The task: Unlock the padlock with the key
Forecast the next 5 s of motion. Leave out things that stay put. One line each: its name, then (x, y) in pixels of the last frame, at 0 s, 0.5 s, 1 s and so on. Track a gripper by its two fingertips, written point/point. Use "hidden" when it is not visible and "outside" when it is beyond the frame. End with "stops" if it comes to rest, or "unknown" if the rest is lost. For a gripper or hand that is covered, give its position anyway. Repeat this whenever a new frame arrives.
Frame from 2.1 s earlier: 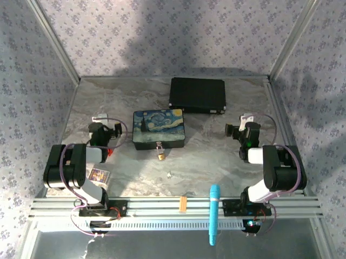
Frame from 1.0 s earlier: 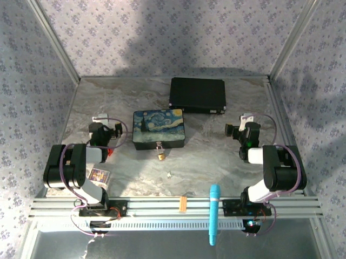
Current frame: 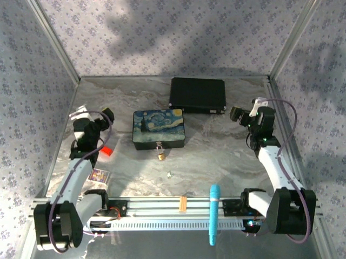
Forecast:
small silver key: (169, 175) (169, 175) (169, 175) hidden hidden hidden hidden hidden (169, 171) (168, 168) (166, 163)
robot's left gripper: (90, 118)/(107, 110) (126, 142)/(140, 133) (137, 159)/(151, 152) (138, 159)/(153, 152) (137, 159)/(151, 152) (137, 160)/(152, 153) (136, 161)/(151, 153) (136, 161)/(151, 153) (146, 164)/(156, 156) (156, 164)/(162, 155) (160, 162)/(162, 158)
robot's right gripper: (236, 108)/(254, 112) (195, 140)/(211, 141) (169, 171)/(181, 169) (163, 176)/(172, 173) (172, 177)/(179, 175) (170, 175)/(177, 173) (172, 175)/(178, 174) (173, 175)/(174, 175) (175, 174)/(175, 174) (171, 166)/(171, 166) (167, 160)/(167, 160)

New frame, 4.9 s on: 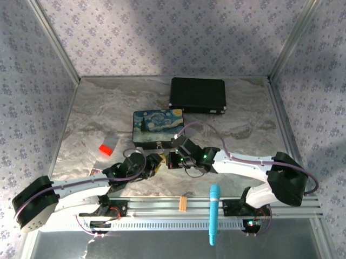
small silver key: (167, 163) (166, 163) (167, 155) (166, 154) (165, 153) (168, 153) (179, 155) (180, 158) (179, 158) (175, 157) (170, 157)
robot's left gripper: (160, 164)/(163, 159) (162, 158)/(162, 158) (161, 150)/(161, 150) (167, 145)/(167, 145) (167, 144)/(167, 144) (157, 142)/(164, 142) (148, 154)/(160, 151) (153, 155)/(164, 154) (162, 153)/(165, 153) (162, 153)/(164, 153) (161, 151)/(162, 150)
robot's right gripper: (167, 161)/(167, 161) (166, 161)/(166, 161) (168, 154)/(178, 153) (166, 151)/(168, 150) (167, 152)/(167, 152) (169, 151)/(170, 151) (183, 155)/(183, 155) (183, 159)/(183, 159) (181, 158)/(181, 158) (178, 158)/(178, 158) (173, 159)/(174, 159)

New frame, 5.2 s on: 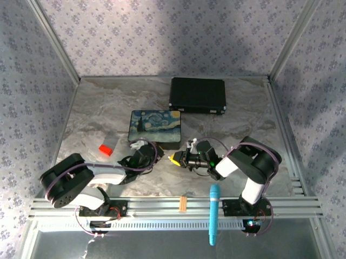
Starry Night tin box: (155, 129) (155, 129) (155, 129) (155, 129) (155, 128) (155, 128) (157, 128) (159, 128) (161, 130) (163, 132) (164, 132)
robot's left gripper: (160, 151)/(161, 150) (160, 150)/(161, 149) (161, 150)/(162, 148) (162, 149)/(163, 148) (162, 150)/(163, 149) (162, 148)/(162, 146) (166, 147)/(166, 145) (168, 148)/(168, 146) (167, 154)/(168, 153) stops
robot's right gripper: (171, 158)/(171, 158) (169, 158)/(170, 158) (169, 157)/(169, 158) (169, 157)/(169, 157) (169, 157)/(170, 157) (168, 154)/(168, 154) (170, 150)/(170, 150) (171, 151)/(173, 154) (182, 150)/(189, 153) (178, 165)/(185, 158) (173, 165)/(175, 161)

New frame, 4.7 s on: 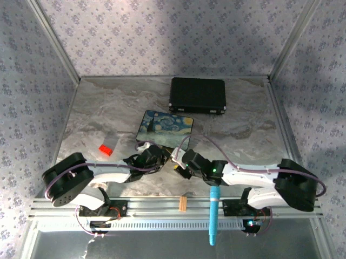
robot's left gripper: (168, 155)/(169, 154) (168, 156)/(169, 155) (167, 155)/(168, 154) (168, 154)/(169, 153) (168, 154)/(169, 153) (165, 157)/(166, 156) (166, 156)/(166, 154) (167, 158)/(168, 157) (167, 160)/(168, 159) (162, 161)/(163, 160) (153, 160)/(154, 160)
robot's right gripper: (176, 166)/(181, 160) (172, 162)/(173, 160) (172, 160)/(172, 160) (173, 159)/(173, 158) (173, 158)/(173, 158) (170, 161)/(170, 161) (171, 159)/(171, 159) (173, 158)/(179, 153) (178, 135)/(195, 134) (176, 138)/(192, 138) (173, 138)/(187, 137)

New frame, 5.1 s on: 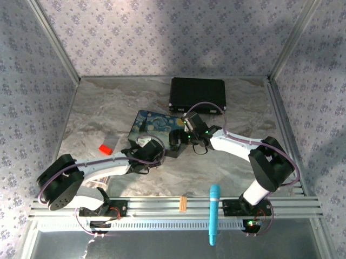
robot's left gripper: (153, 160)/(155, 159) (153, 159)/(155, 159) (152, 160)/(156, 159) (152, 161)/(155, 161) (148, 159)/(153, 159) (149, 160)/(153, 161) (150, 162)/(154, 162) (151, 164)/(157, 165) (148, 164)/(151, 164) (147, 163)/(152, 165) (145, 167)/(155, 170)

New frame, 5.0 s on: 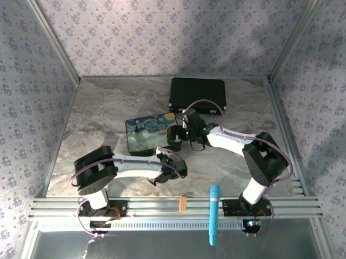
brass padlock: hidden hidden (154, 162) (154, 162) hidden hidden (161, 161) (166, 162) hidden hidden hidden
robot's left gripper: (145, 167)/(155, 170) (140, 160)/(161, 162) (124, 153)/(141, 146) (125, 155)/(141, 147) (125, 156)/(141, 148) (125, 156)/(141, 148) (129, 140)/(150, 142) (144, 139)/(158, 151) (151, 146)/(156, 152) (155, 144)/(159, 150) (156, 145)/(161, 151)
robot's right gripper: (171, 134)/(185, 134) (173, 130)/(190, 130) (167, 138)/(184, 133) (154, 166)/(165, 160) (151, 167)/(161, 161) (156, 164)/(161, 162) (161, 166)/(163, 166) (166, 166)/(167, 166) (164, 163)/(165, 163) (167, 156)/(168, 156) (171, 145)/(172, 145)

